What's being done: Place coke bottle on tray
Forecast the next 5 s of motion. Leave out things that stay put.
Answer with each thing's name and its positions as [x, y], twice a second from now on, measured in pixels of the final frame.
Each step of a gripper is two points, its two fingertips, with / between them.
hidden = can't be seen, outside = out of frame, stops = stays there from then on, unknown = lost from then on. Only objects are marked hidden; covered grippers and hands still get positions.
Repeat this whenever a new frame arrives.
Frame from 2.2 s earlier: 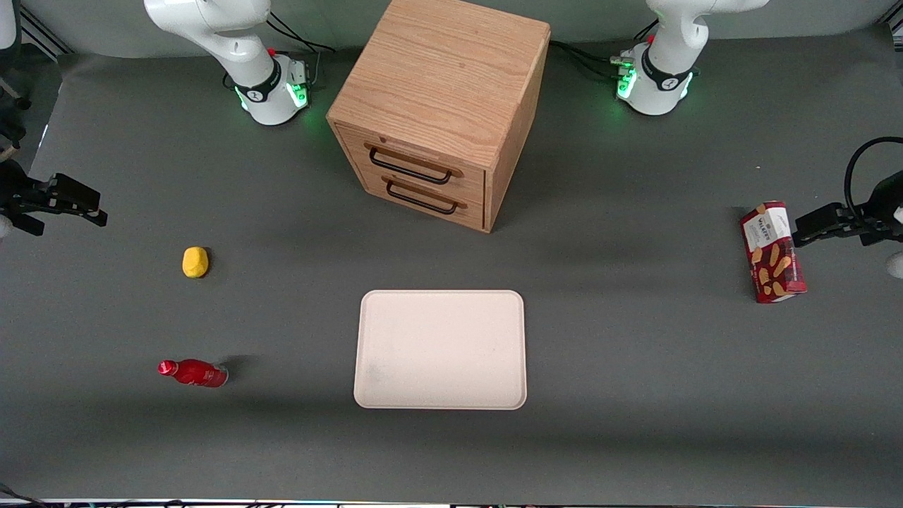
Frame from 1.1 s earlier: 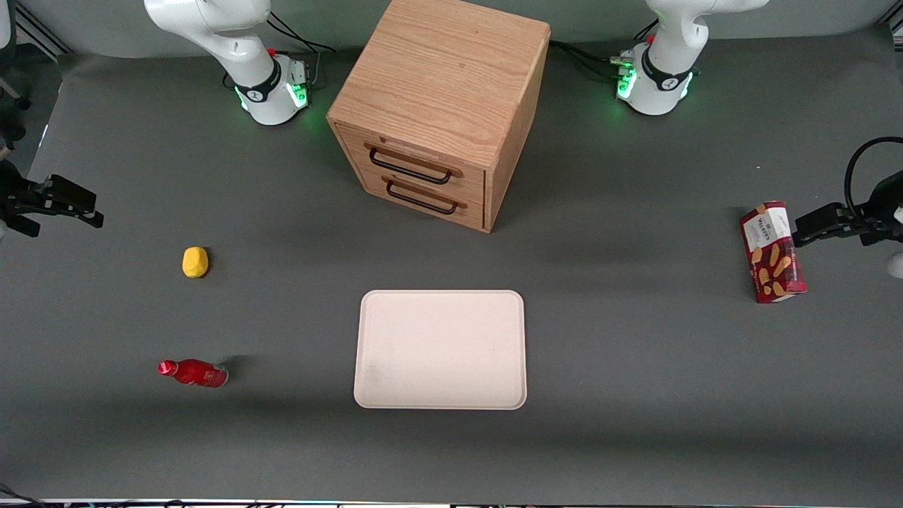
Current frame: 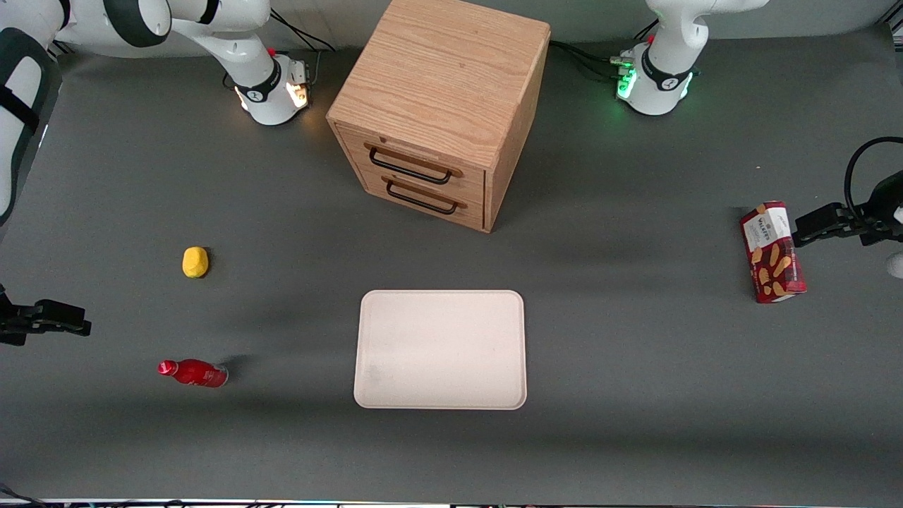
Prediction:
red coke bottle: [196, 373] [196, 373] [196, 373] [196, 373] [196, 373] [196, 373] [196, 373] [192, 374] [184, 373] [147, 348] [106, 309]
gripper: [29, 339]/[89, 330] [50, 358]/[108, 347] [71, 359]/[124, 348] [108, 376]/[156, 366] [136, 380]/[180, 371] [146, 376]/[189, 366] [157, 374]/[185, 368] [166, 373]/[180, 370] [154, 375]/[169, 371] [110, 347]/[127, 343] [53, 297]/[73, 293]

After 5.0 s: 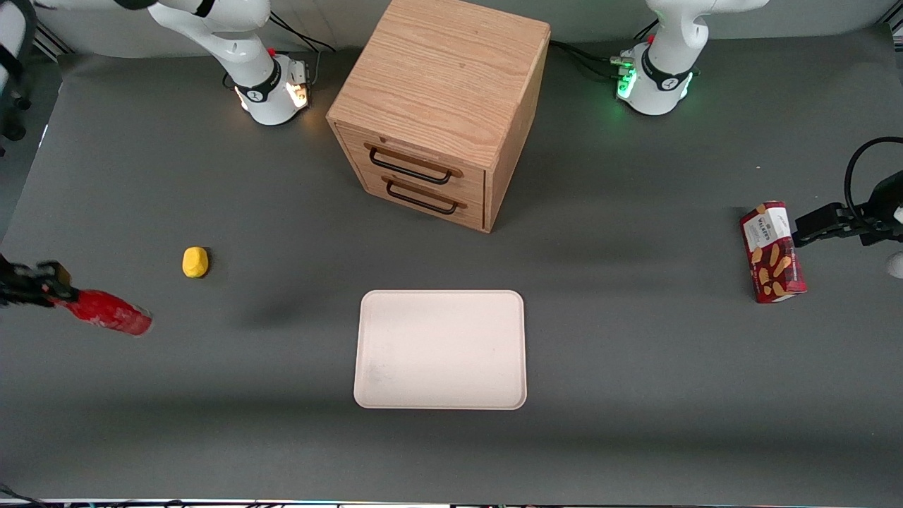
red coke bottle: [103, 309] [157, 304] [210, 298] [285, 299] [334, 310] [363, 325] [371, 337] stops
gripper: [56, 300]/[76, 296] [44, 281]/[65, 277] [157, 282]/[177, 279] [254, 281]/[273, 282] [314, 286]/[331, 289] [339, 312]/[355, 316] [352, 331]/[366, 334] [352, 333]/[365, 336] [351, 334]/[366, 337] [329, 328]/[372, 339] [293, 280]/[343, 292]

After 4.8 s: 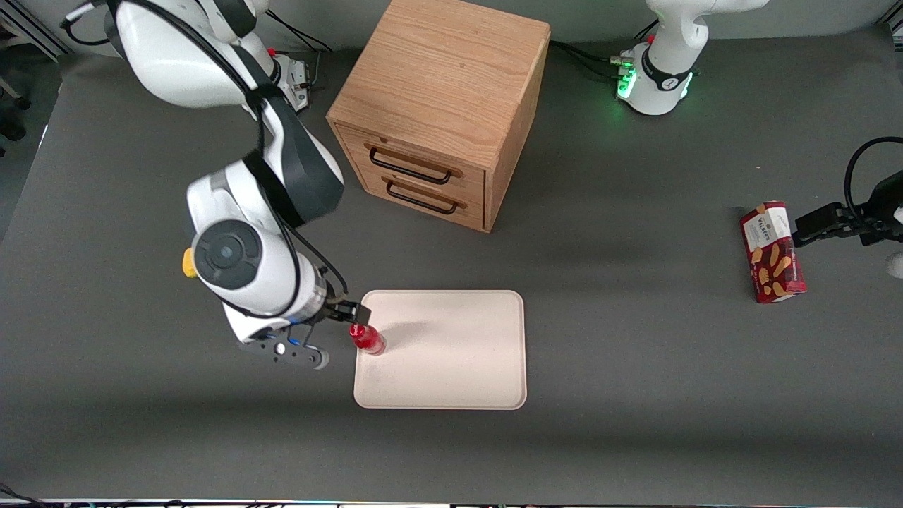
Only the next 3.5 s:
gripper: [312, 308]/[359, 320] [270, 246]/[323, 258] [198, 207]/[256, 214] [86, 203]/[146, 200] [61, 223]/[117, 216] [60, 235]/[116, 230] [51, 238]/[108, 232] [50, 238]/[107, 232]

